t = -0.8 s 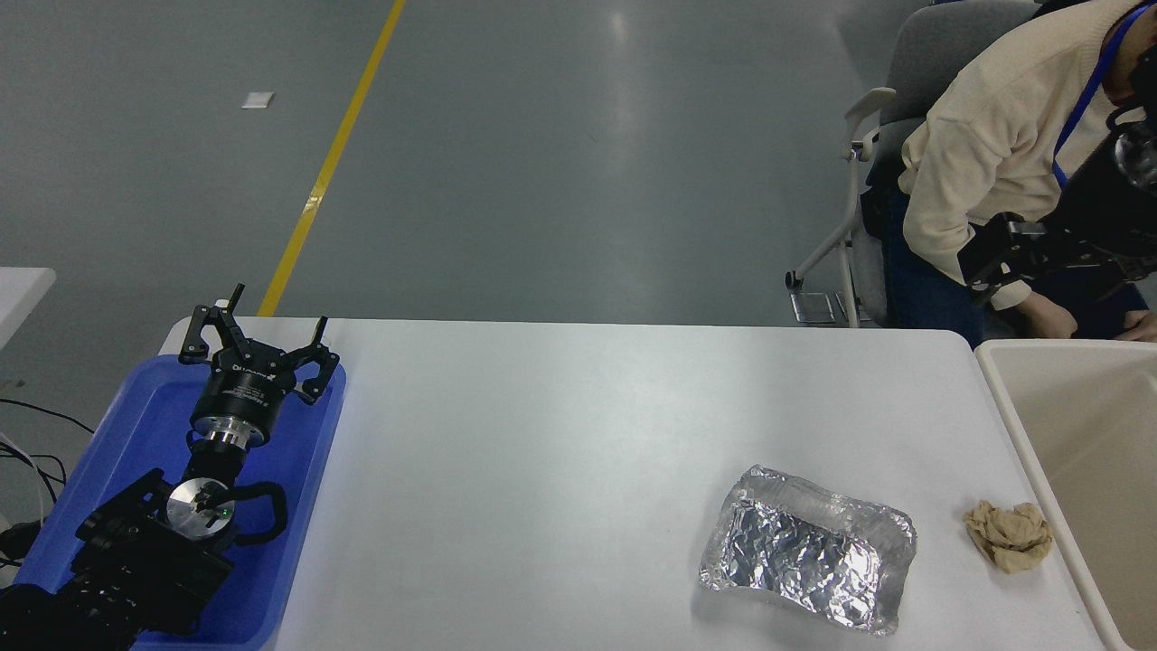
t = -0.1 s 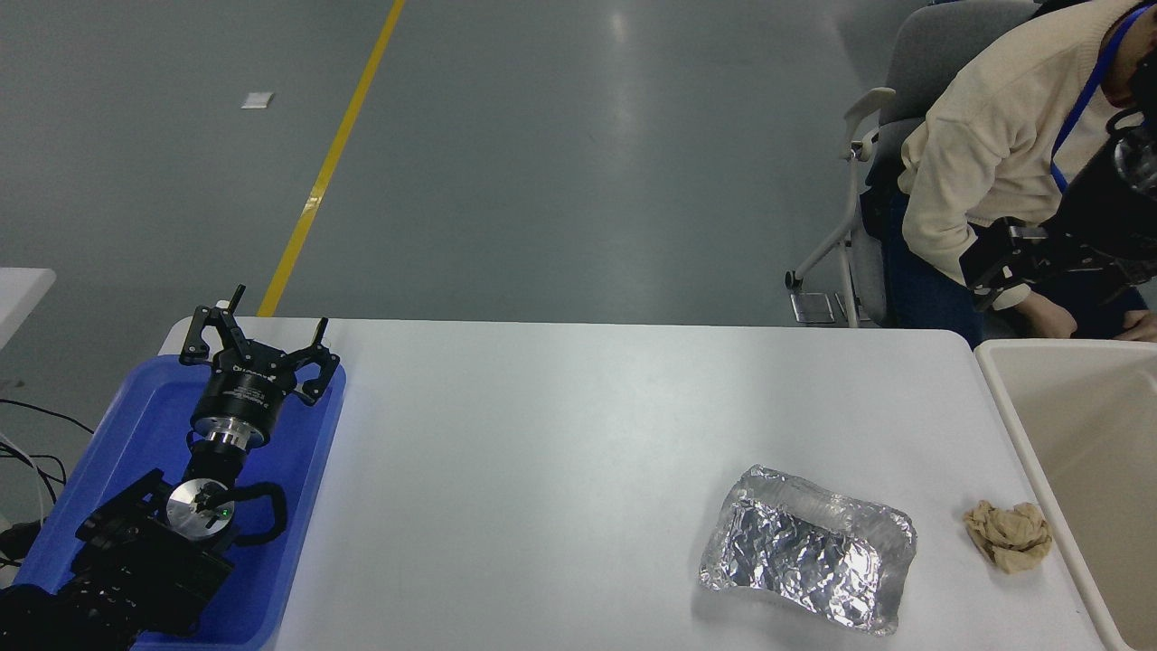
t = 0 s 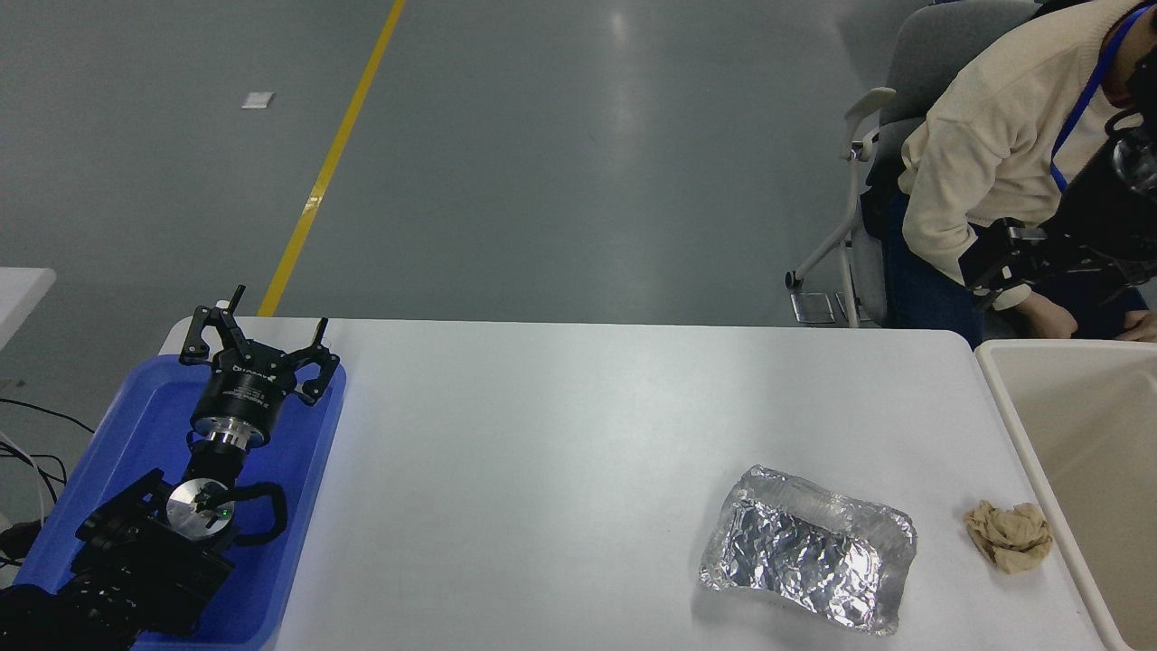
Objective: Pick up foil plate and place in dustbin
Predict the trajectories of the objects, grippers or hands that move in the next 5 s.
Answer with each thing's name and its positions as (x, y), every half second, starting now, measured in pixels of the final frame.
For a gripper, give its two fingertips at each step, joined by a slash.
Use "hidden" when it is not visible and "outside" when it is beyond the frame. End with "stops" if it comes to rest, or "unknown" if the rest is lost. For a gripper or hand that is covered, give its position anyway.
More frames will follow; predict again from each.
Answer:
crinkled aluminium foil tray: (808, 550) (808, 550) (808, 550) (808, 550) (808, 550) (808, 550) (806, 549) (797, 543) (795, 539) (808, 500) (824, 399)
robot's right gripper: (983, 298)/(1095, 293) (983, 305)/(1093, 300) (979, 356)/(1086, 354) (907, 462)/(998, 474) (893, 550)/(977, 582) (877, 539)/(952, 575) (874, 574)/(882, 577) (873, 573)/(873, 573) (866, 570)/(866, 570) (908, 514)/(908, 514) (926, 375)/(926, 375)

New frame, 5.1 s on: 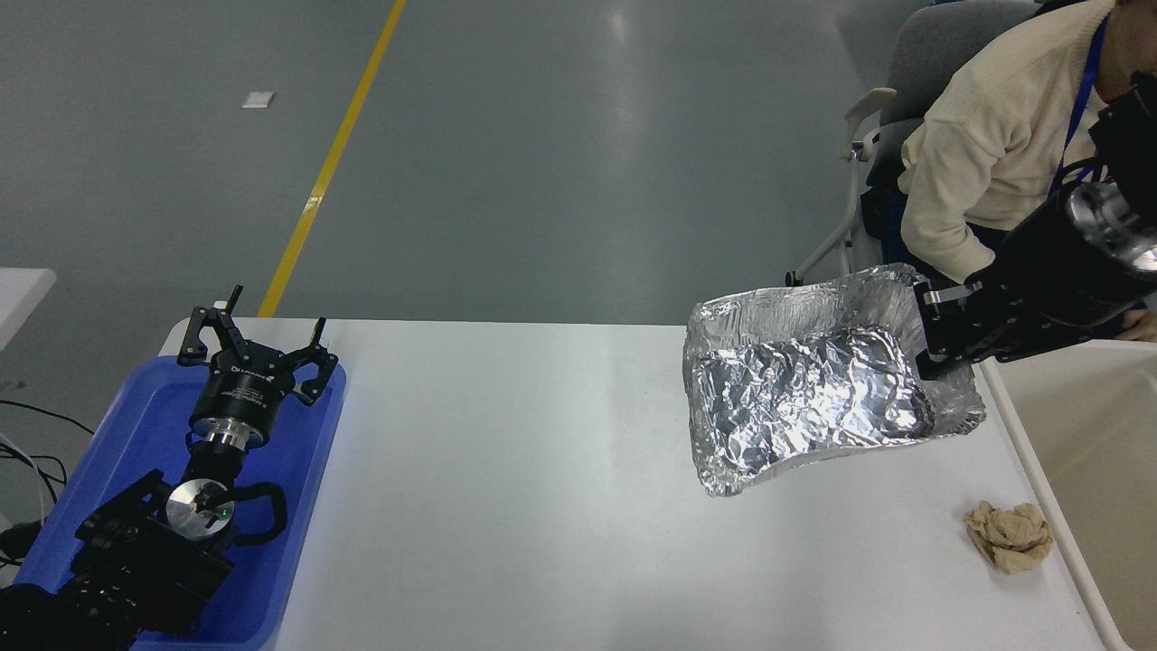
crinkled aluminium foil tray: (824, 376) (880, 363) (1054, 384) (1117, 390) (1155, 398) (1150, 439) (1152, 460) (1153, 479) hidden hidden hidden
robot's right gripper: (928, 366)/(928, 366) (969, 352)/(969, 352) outside outside outside outside outside outside outside (1081, 426)/outside (992, 423)/(1097, 421)

